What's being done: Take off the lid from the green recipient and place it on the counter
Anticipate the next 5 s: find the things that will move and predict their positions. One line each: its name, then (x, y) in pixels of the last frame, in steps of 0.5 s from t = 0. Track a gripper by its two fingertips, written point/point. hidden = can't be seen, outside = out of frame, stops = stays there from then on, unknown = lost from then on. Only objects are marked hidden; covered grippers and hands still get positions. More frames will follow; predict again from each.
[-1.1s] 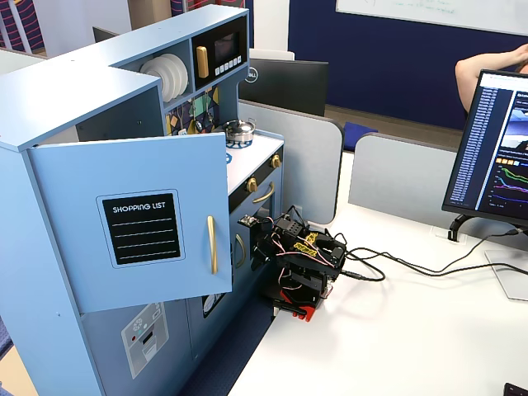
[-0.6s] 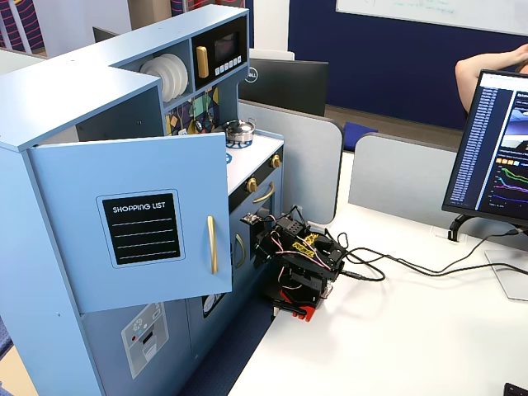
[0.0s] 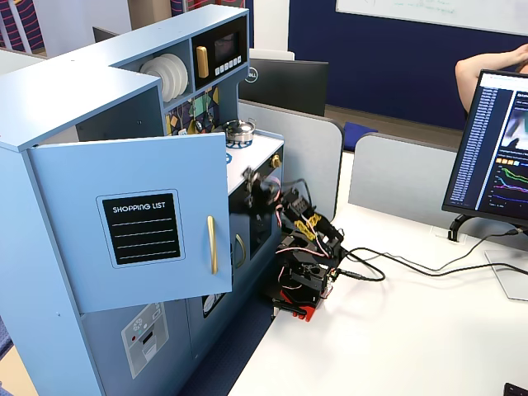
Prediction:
green lid: hidden hidden hidden hidden hidden hidden hidden hidden (232, 149) (231, 156) (231, 162)
black robot gripper: (257, 229)/(260, 226) (230, 201)/(235, 196) (207, 179)/(215, 170) (203, 172)/(214, 163) (203, 169)/(211, 163) (205, 166)/(211, 162) (214, 161)/(220, 157) (227, 156)/(234, 153) (234, 156)/(243, 153) (232, 163)/(244, 160) (231, 171)/(245, 167)

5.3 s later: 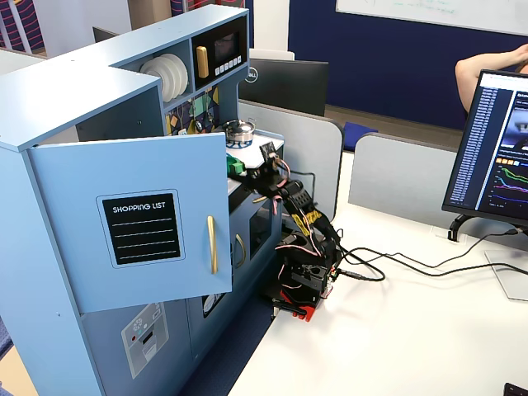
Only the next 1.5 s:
black robot gripper: (230, 176)/(245, 171) (238, 212)/(249, 208) (247, 247)/(252, 244) (252, 269)/(254, 266)

